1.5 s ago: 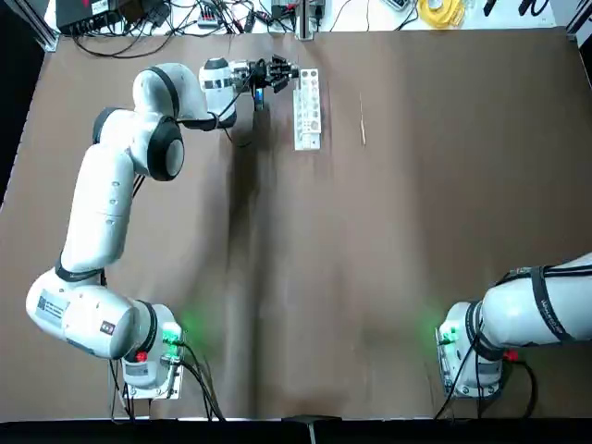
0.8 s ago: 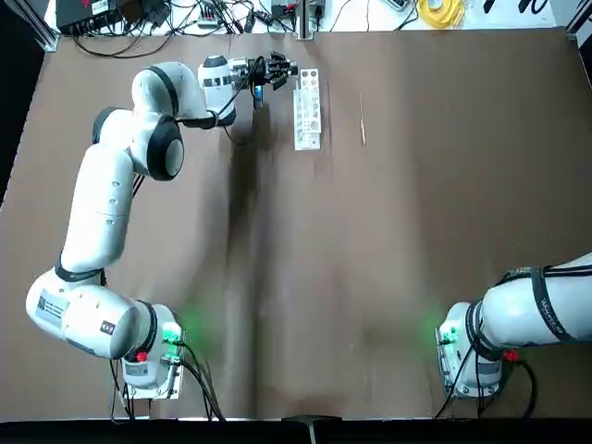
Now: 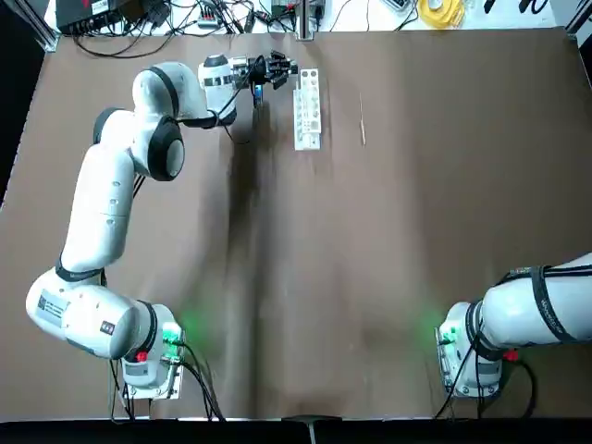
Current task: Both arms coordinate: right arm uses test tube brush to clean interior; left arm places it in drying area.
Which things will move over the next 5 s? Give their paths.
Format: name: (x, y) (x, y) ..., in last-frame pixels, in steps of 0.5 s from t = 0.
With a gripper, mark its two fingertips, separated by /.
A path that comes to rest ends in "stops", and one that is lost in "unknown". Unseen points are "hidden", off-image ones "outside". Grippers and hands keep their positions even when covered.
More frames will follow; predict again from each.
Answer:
left gripper: (297, 69)/(296, 64) (298, 70)/(297, 65) (298, 70)/(297, 65) (299, 69)/(298, 63) (299, 67)/(298, 61) (300, 69)/(299, 63) (300, 71)/(299, 66) (300, 74)/(299, 68) (298, 77)/(297, 62) (281, 63)/(277, 33) (229, 63)/(226, 25)

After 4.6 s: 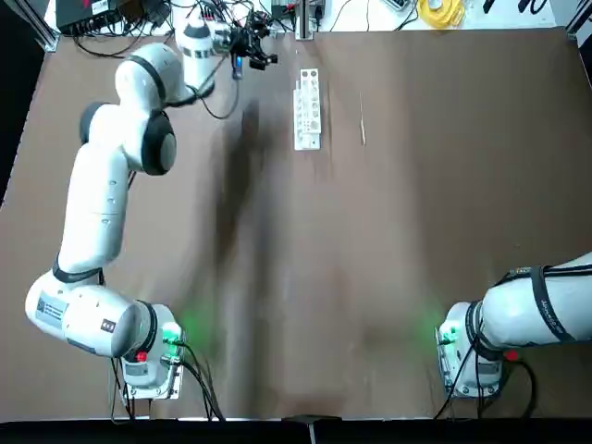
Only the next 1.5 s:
left gripper: (277, 59)/(272, 26) (218, 64)/(215, 25) outside outside

